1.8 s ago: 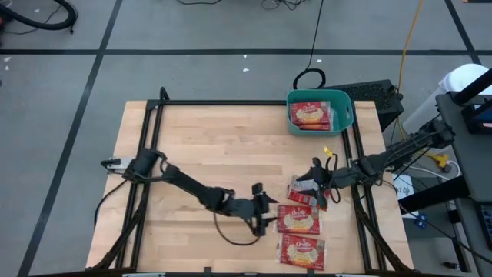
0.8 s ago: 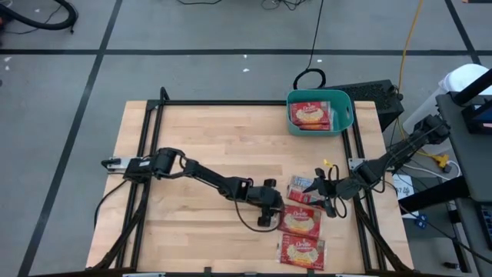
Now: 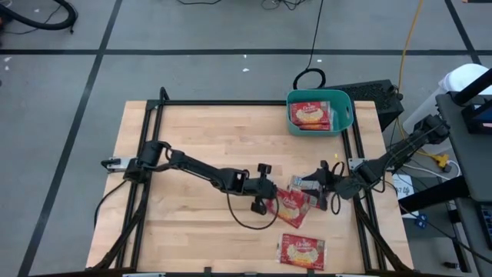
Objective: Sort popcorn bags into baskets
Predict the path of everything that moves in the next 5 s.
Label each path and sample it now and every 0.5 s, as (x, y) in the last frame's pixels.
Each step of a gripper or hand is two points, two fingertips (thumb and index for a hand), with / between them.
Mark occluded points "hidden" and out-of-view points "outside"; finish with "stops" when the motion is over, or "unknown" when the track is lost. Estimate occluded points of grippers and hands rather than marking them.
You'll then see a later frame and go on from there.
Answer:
red popcorn bag: (288, 206) (282, 193) (280, 188) (278, 184) (282, 172) (294, 150) (305, 128) (309, 106) (310, 106) (309, 111) (310, 113)
robot's left gripper: (275, 188)/(275, 188) (271, 176)/(271, 176) (271, 178)/(271, 178) (268, 171)/(268, 172) (247, 160)/(248, 164) (247, 158)/(249, 161) (258, 173)/(260, 177) (260, 178)/(261, 182) stops
robot's right gripper: (301, 191)/(302, 181) (299, 192)/(301, 183) (293, 200)/(294, 189) (289, 189)/(289, 188) (293, 180)/(293, 180) (308, 159)/(308, 158) (321, 129)/(321, 128) (324, 107)/(324, 107) (324, 106)/(324, 106) (322, 109)/(324, 107) (316, 115)/(320, 110)

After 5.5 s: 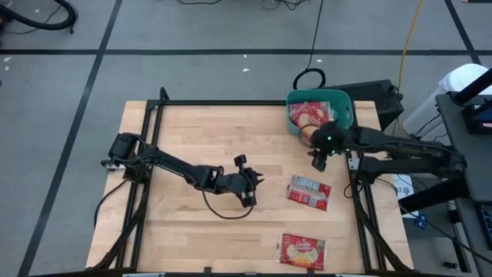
red popcorn bag: (308, 192) (308, 192) (308, 192) (308, 192) (308, 192) (308, 192) (308, 192) (311, 192) (313, 192) (309, 186) (305, 181)
robot's left gripper: (263, 175)/(264, 179) (263, 171)/(264, 175) (263, 172)/(264, 176) (263, 175)/(264, 179) (267, 180)/(268, 185) (279, 194)/(280, 207) (284, 189)/(285, 200) (286, 189)/(288, 202) (290, 191)/(290, 193) (292, 186)/(292, 186) (289, 183)/(289, 183)
robot's right gripper: (307, 153)/(309, 147) (313, 139)/(313, 137) (316, 126)/(316, 126) (319, 118)/(319, 118) (311, 148)/(311, 148) (300, 168)/(300, 168) (301, 169)/(301, 169) (300, 168)/(300, 168) (299, 169)/(299, 169) (298, 177)/(298, 177) (299, 195)/(300, 187)

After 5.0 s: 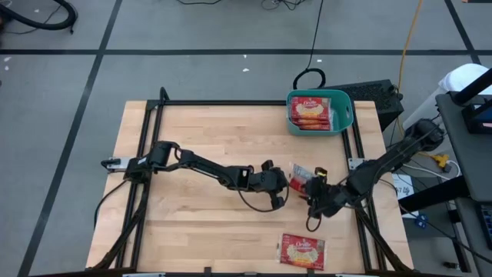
red popcorn bag: (305, 181) (301, 177) (296, 174) (293, 178) (292, 182) (290, 176) (281, 165) (266, 153) (260, 153) (266, 156) (271, 148)
robot's left gripper: (289, 183)/(289, 183) (289, 185)/(289, 185) (291, 185)/(291, 185) (292, 189)/(292, 194) (287, 176)/(289, 191) (286, 175)/(286, 183) (278, 171)/(278, 172) (257, 150)/(257, 152) (249, 154)/(249, 156) (256, 156)/(256, 158) (255, 150)/(256, 155)
robot's right gripper: (299, 195)/(300, 187) (300, 194)/(302, 184) (300, 184)/(301, 180) (301, 183)/(301, 183) (304, 189)/(304, 189) (298, 183)/(298, 182) (298, 173)/(298, 165) (294, 171)/(295, 159) (286, 162)/(288, 151) (277, 163)/(277, 153) (280, 153)/(280, 152)

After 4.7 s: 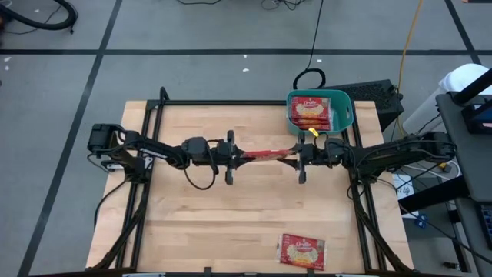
red popcorn bag: (267, 155) (274, 143) (300, 105) (310, 95) (311, 99) (310, 100) (310, 100) (310, 103) stops
robot's left gripper: (256, 156)/(256, 158) (253, 145)/(256, 154) (251, 144)/(255, 156) (252, 150)/(255, 160) (252, 153)/(254, 162) (252, 153)/(254, 163) (252, 153)/(254, 163) (252, 153)/(254, 163) (260, 171)/(261, 183) (279, 202)/(279, 218) (283, 225)/(283, 238)
robot's right gripper: (277, 159)/(277, 154) (285, 146)/(285, 146) (308, 115)/(308, 115) (319, 103)/(319, 103) (319, 107)/(320, 106) (320, 105)/(325, 104) (320, 99)/(329, 95) (308, 113)/(314, 107) (297, 150)/(298, 142) (294, 187)/(293, 176) (301, 221)/(298, 209)

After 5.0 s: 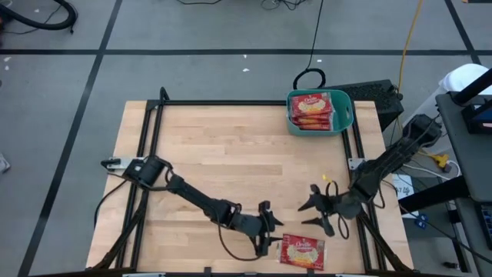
red popcorn bag: (302, 252) (302, 252) (302, 252) (301, 250) (295, 231) (289, 209) (284, 195) (284, 189) (283, 182) (280, 182) (278, 181)
passerby's hand: outside outside outside outside outside outside (47, 34)/(46, 41) (105, 23)/(102, 30) (163, 12)/(158, 18) (243, 8)/(238, 13) outside
robot's left gripper: (283, 225)/(283, 238) (283, 222)/(283, 237) (283, 231)/(282, 244) (284, 233)/(283, 236) (285, 214)/(285, 214) (284, 190)/(284, 190) (283, 185)/(283, 185) (287, 179)/(287, 179) (286, 174)/(286, 174) (266, 163)/(266, 170) (255, 162)/(257, 169)
robot's right gripper: (301, 221)/(298, 209) (302, 234)/(298, 222) (303, 236)/(299, 224) (301, 232)/(298, 221) (301, 218)/(299, 206) (302, 205)/(302, 193) (302, 197)/(304, 184) (299, 200)/(299, 188) (295, 189)/(295, 188) (291, 188)/(291, 188) (295, 182)/(295, 182)

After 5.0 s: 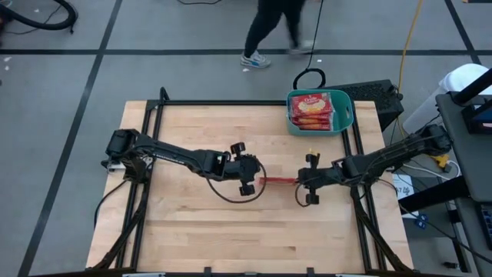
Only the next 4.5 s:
red popcorn bag: (278, 181) (277, 173) (274, 174) (273, 175) (282, 158) (294, 137) (305, 116) (309, 110) (310, 108) (311, 106)
passerby's hand: outside (356, 5)/(351, 10) (443, 8)/(437, 13) outside outside outside outside outside outside outside
robot's left gripper: (255, 162)/(257, 169) (258, 170)/(260, 178) (261, 171)/(262, 177) (260, 174)/(260, 174) (260, 173)/(260, 174) (260, 160)/(262, 168) (257, 154)/(259, 161) (259, 159)/(260, 165) (259, 166)/(260, 173) (261, 165)/(261, 172)
robot's right gripper: (295, 182)/(295, 182) (296, 173)/(296, 173) (292, 172)/(292, 172) (288, 176)/(288, 170) (286, 175)/(286, 173) (294, 163)/(294, 163) (314, 120)/(315, 119) (325, 97)/(325, 97) (327, 102)/(327, 102) (323, 102)/(324, 102)

